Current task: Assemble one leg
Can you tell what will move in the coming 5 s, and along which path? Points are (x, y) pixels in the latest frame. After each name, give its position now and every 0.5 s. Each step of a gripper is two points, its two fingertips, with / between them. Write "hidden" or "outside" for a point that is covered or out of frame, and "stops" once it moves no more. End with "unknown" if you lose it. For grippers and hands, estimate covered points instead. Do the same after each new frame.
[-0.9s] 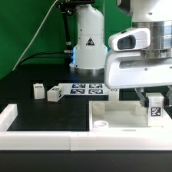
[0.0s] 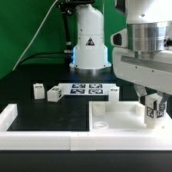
gripper: (146, 104)/(157, 108) (151, 103)/(154, 108) (147, 101)/(160, 111) (144, 102)/outside (140, 104)/outside (146, 104)/(165, 105) (148, 104)/(163, 105) (150, 103)/(162, 107) (154, 102)/(158, 107) (158, 101)/(157, 107) (160, 101)/(158, 107)

